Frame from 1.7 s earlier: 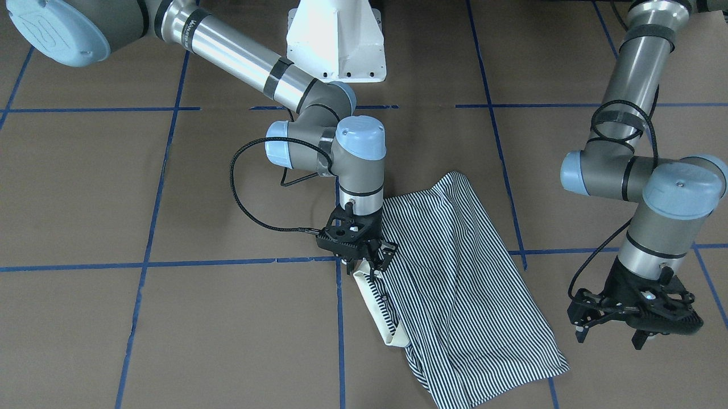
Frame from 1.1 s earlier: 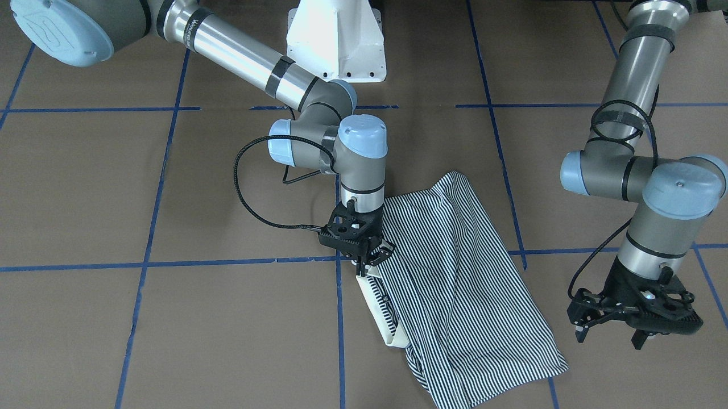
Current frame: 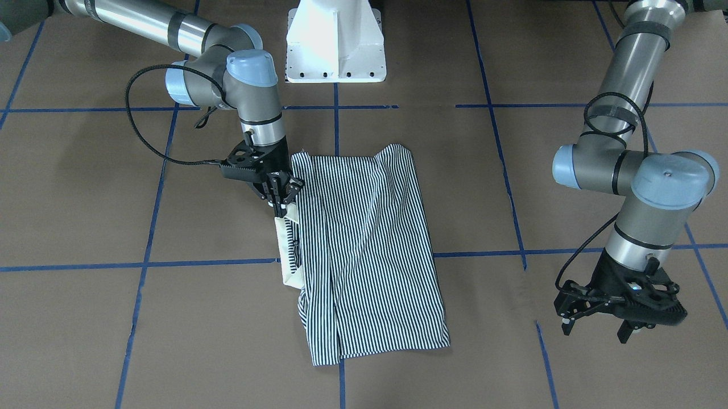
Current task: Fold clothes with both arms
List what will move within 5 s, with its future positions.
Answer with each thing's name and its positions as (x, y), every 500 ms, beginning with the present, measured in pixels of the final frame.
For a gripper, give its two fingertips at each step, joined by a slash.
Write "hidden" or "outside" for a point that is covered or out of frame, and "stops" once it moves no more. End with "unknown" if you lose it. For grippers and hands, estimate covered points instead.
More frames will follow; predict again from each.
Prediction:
striped shirt: (364, 257) (358, 252) (352, 248) stops
robot's left gripper: (619, 340)/(567, 332) (611, 337)/(559, 329) (607, 335)/(556, 328) (607, 334)/(556, 326) (607, 332)/(557, 325) (604, 329)/(555, 323) stops
robot's right gripper: (285, 220)/(283, 220) (271, 208)/(269, 208) (275, 196)/(250, 196) (293, 172)/(253, 177) (306, 157)/(272, 165) (307, 151)/(289, 157) (305, 151)/(288, 157) (302, 146)/(287, 151) (303, 141)/(289, 146) (299, 147)/(286, 151) (297, 150)/(287, 153)

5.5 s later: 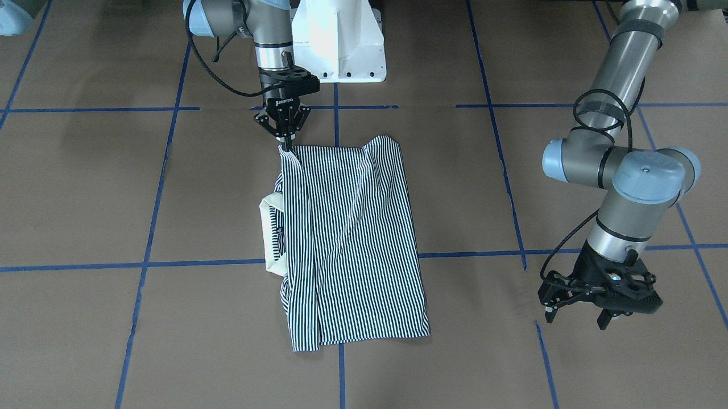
striped shirt: (349, 245) (344, 241) (339, 237) stops
robot's right gripper: (290, 154)/(289, 154) (260, 154)/(260, 154) (263, 144)/(248, 147) (288, 142)/(250, 150) (296, 168)/(266, 175) (289, 179)/(270, 184) (285, 179)/(273, 183) (280, 181)/(280, 181) (273, 179)/(273, 179) (246, 177)/(246, 177) (260, 177)/(234, 181)

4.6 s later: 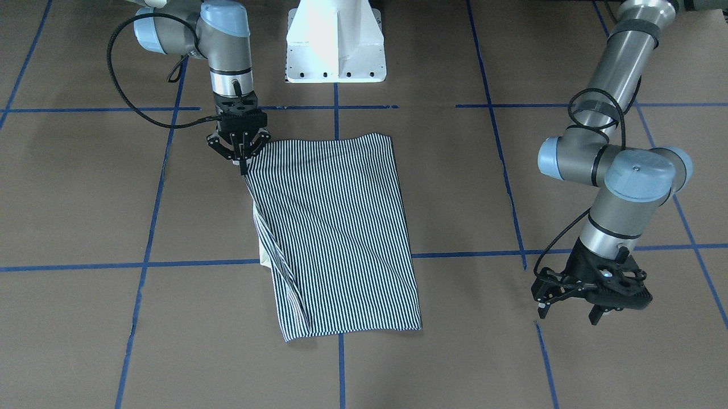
robot's left gripper: (589, 322)/(542, 316) (589, 322)/(542, 316) (586, 320)/(539, 313) (584, 318)/(537, 311) (585, 317)/(539, 310) (586, 316)/(540, 310) (583, 316)/(537, 309) (563, 298)/(518, 289) (484, 216)/(447, 204) (425, 159)/(397, 155) (396, 148)/(381, 148)
robot's right gripper: (246, 177)/(245, 177) (262, 178)/(233, 182) (288, 212)/(245, 221) (287, 233)/(245, 241) (276, 239)/(234, 247) (231, 256)/(185, 265) (214, 267)/(166, 276) (259, 257)/(212, 267) (279, 207)/(238, 213) (285, 156)/(250, 158) (287, 152)/(254, 154)

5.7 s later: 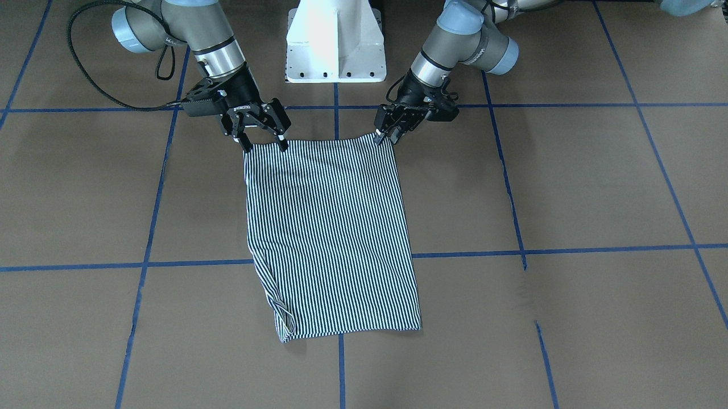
robot's left gripper: (391, 144)/(376, 144) (393, 144)/(378, 145) (392, 144)/(377, 145) (389, 145)/(378, 145) (387, 143)/(378, 144) (382, 142)/(378, 142) (377, 139)/(377, 139) stops
robot's right gripper: (286, 153)/(252, 154) (286, 153)/(252, 155) (285, 153)/(251, 155) (285, 153)/(252, 155) (286, 153)/(252, 155) (285, 153)/(252, 155) (294, 150)/(262, 150) (294, 155)/(269, 147) (296, 161)/(272, 152) stops

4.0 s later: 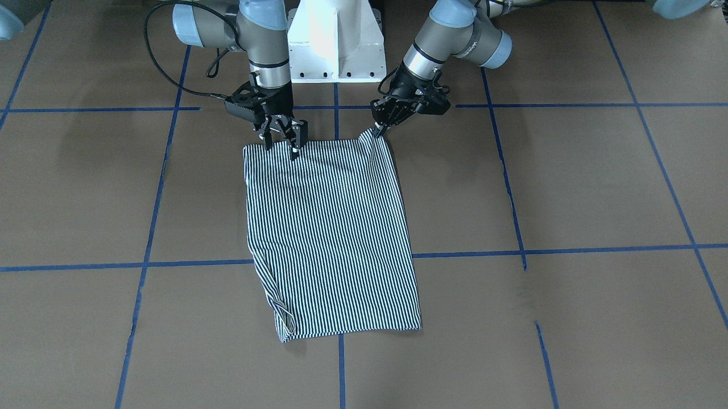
striped shirt: (333, 235) (333, 235) (333, 235) (333, 236) (330, 240) (334, 224) (339, 204) (342, 186) (340, 170) (343, 189) (345, 202)
robot's left gripper: (375, 137)/(375, 137) (376, 137)/(375, 137) (376, 137)/(375, 137) (376, 137)/(375, 137) (376, 137)/(375, 137) (376, 137)/(375, 137) (379, 121)/(379, 121) (390, 61)/(390, 61) (393, 86)/(393, 86) (413, 143)/(412, 143) (422, 184)/(422, 184)
robot's right gripper: (296, 161)/(272, 152) (302, 163)/(279, 154) (299, 159)/(276, 150) (300, 158)/(277, 150) (297, 159)/(279, 153) (291, 159)/(287, 157) (293, 149)/(292, 149) (289, 88)/(288, 87) (297, 103)/(295, 102) (315, 175)/(314, 175) (314, 211)/(312, 211)

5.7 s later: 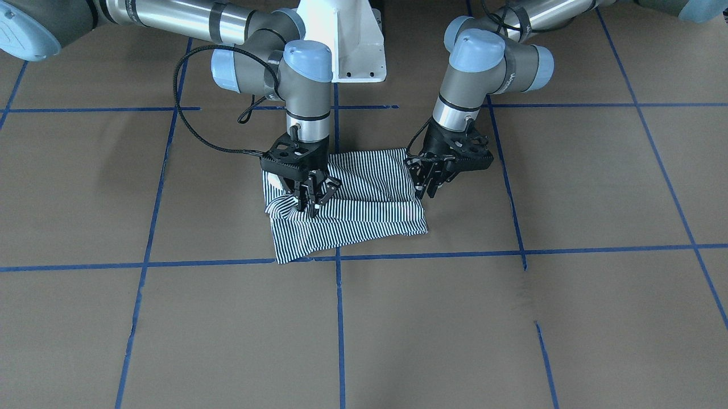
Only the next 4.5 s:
robot's left gripper: (426, 197)/(421, 197) (450, 192)/(414, 189) (455, 192)/(416, 189) (455, 192)/(416, 189) (455, 193)/(416, 189) (454, 192)/(415, 188) (451, 192)/(413, 190) (443, 199)/(404, 199) stops
robot's right gripper: (314, 218)/(308, 216) (344, 209)/(306, 204) (343, 201)/(302, 202) (342, 199)/(302, 202) (337, 216)/(297, 218) (321, 272)/(277, 272) (320, 289)/(270, 292) (319, 263)/(270, 268) (308, 230)/(264, 233) (277, 251)/(234, 254)

